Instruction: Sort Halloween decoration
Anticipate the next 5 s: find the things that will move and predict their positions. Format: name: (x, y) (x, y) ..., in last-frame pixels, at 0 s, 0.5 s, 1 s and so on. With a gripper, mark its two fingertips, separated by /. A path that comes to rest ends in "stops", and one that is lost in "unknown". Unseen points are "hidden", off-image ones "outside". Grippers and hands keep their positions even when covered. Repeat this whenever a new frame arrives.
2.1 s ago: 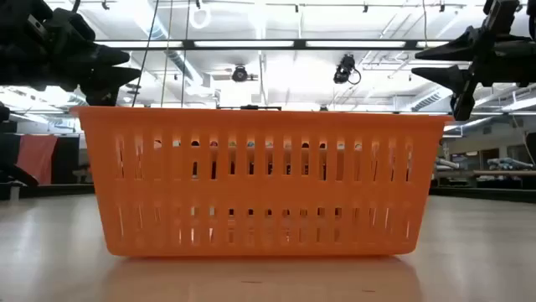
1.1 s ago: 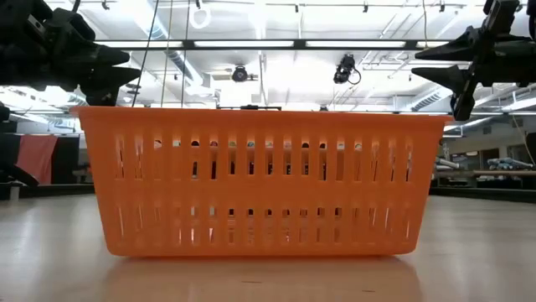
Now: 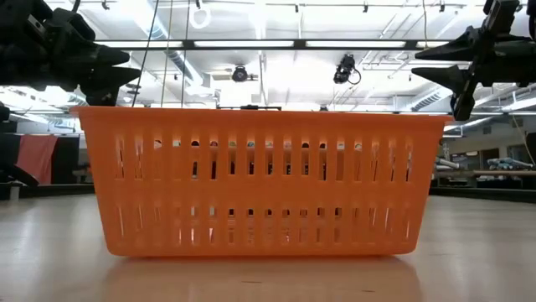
robot's left gripper: (141, 83)/(130, 69) (140, 83)/(130, 69) (148, 75)/(142, 63) (149, 88)/(151, 82) (145, 65)/(146, 53) (141, 62)/(142, 48) (140, 69)/(140, 54) (161, 81)/(165, 68) (171, 105)/(178, 94) (169, 136)/(181, 122) (168, 141)/(180, 127)
robot's right gripper: (414, 59)/(411, 71) (414, 59)/(411, 71) (414, 59)/(411, 71) (414, 59)/(411, 71) (419, 55)/(421, 66) (423, 54)/(424, 65) (399, 63)/(402, 73) (358, 83)/(364, 90) (339, 132)/(346, 138) (325, 164)/(340, 171) (313, 182)/(321, 183)

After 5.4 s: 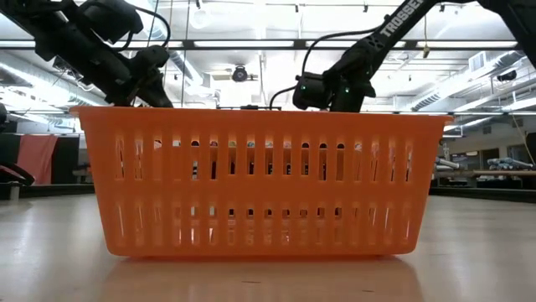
robot's left gripper: (169, 140)/(181, 126) (177, 131)/(188, 115) stops
robot's right gripper: (318, 190)/(321, 190) (323, 197)/(323, 197) (321, 196)/(321, 196) (322, 196)/(322, 196) (301, 158)/(301, 161) (303, 144)/(300, 149) (311, 145)/(310, 151) (338, 164)/(334, 167) (352, 196)/(347, 196) (343, 196)/(339, 196) (338, 178)/(333, 180)

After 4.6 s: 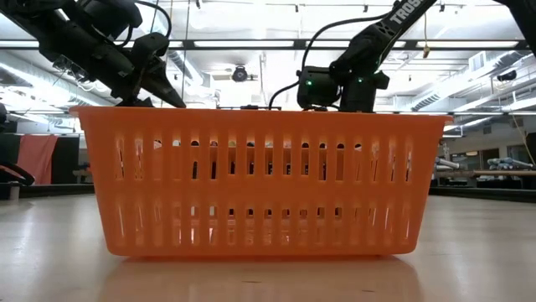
robot's left gripper: (177, 131)/(187, 115) (177, 131)/(187, 115) (177, 131)/(187, 115) (177, 131)/(187, 115) (177, 131)/(187, 115) (177, 131)/(187, 115) (156, 153)/(160, 139) (137, 198)/(136, 193) (140, 203)/(134, 201) (151, 200)/(144, 201) (154, 209)/(151, 210)
robot's right gripper: (342, 195)/(338, 196) (332, 181)/(328, 182) (333, 192)/(329, 193) (336, 203)/(334, 203) (352, 192)/(352, 192) (362, 115)/(361, 118) (326, 98)/(324, 103) (317, 104)/(313, 114) (333, 101)/(328, 115) (345, 91)/(340, 104) (345, 81)/(340, 92)

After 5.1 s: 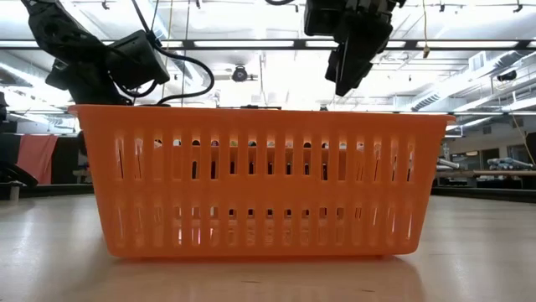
small white skull: hidden hidden hidden hidden (242, 26) (296, 39) (240, 88) hidden (214, 225) stops
robot's left gripper: (155, 209)/(153, 210) (148, 208)/(147, 207) (167, 174)/(164, 170) (221, 106)/(222, 95) (250, 43)/(253, 27) (300, 65)/(311, 43) (251, 119)/(267, 99) (242, 162)/(264, 141) (281, 130)/(320, 84) (296, 126)/(319, 110) (268, 131)/(281, 125)
robot's right gripper: (346, 81)/(341, 92) (355, 88)/(350, 98) (336, 110)/(338, 116) (373, 114)/(372, 116) (365, 105)/(362, 109) (355, 95)/(352, 99) (354, 98)/(351, 100) (372, 115)/(368, 117) (367, 106)/(363, 108) (358, 97)/(355, 100) (356, 99)/(355, 102)

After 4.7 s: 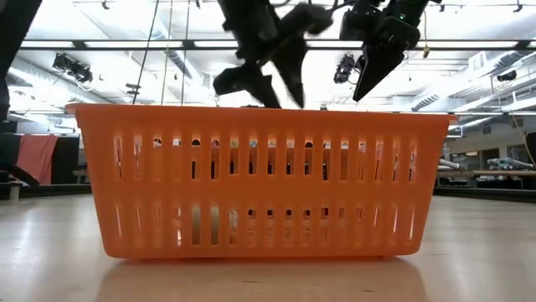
small white skull: hidden hidden hidden hidden hidden hidden hidden hidden (261, 95) (273, 91) (283, 125)
robot's left gripper: (283, 125)/(300, 116) (257, 145)/(267, 140) (241, 177)/(247, 175) (244, 189)/(251, 189) (231, 202)/(236, 203) (235, 202)/(236, 203) (239, 181)/(241, 181) (256, 138)/(258, 136) (258, 101)/(262, 92) (253, 99)/(262, 79) (272, 164)/(288, 152)
robot's right gripper: (357, 97)/(355, 100) (351, 99)/(351, 101) (343, 96)/(344, 99) (343, 95)/(345, 99) (343, 96)/(345, 99) (343, 96)/(345, 99) (346, 98)/(347, 101) (347, 98)/(348, 101) (351, 95)/(350, 98) (357, 89)/(355, 95) (357, 83)/(355, 90)

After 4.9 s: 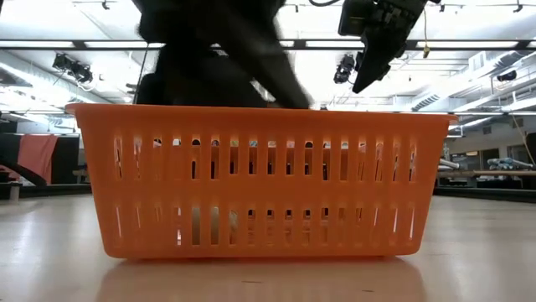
small white skull: (286, 117) (271, 157) (306, 226) stops
robot's left gripper: (288, 146)/(304, 129) (271, 185)/(291, 172) (279, 177)/(314, 146) (277, 126)/(300, 109) (292, 134)/(304, 131) (285, 145)/(290, 146) (261, 138)/(263, 137) (189, 156)/(191, 155) (169, 186)/(173, 187) (169, 196)/(174, 196) (171, 197)/(176, 196)
robot's right gripper: (358, 84)/(355, 90) (357, 83)/(354, 90) (351, 84)/(348, 89) (343, 107)/(340, 112) (353, 119)/(351, 123) (364, 124)/(362, 126) (370, 118)/(369, 120) (353, 111)/(353, 114) stops

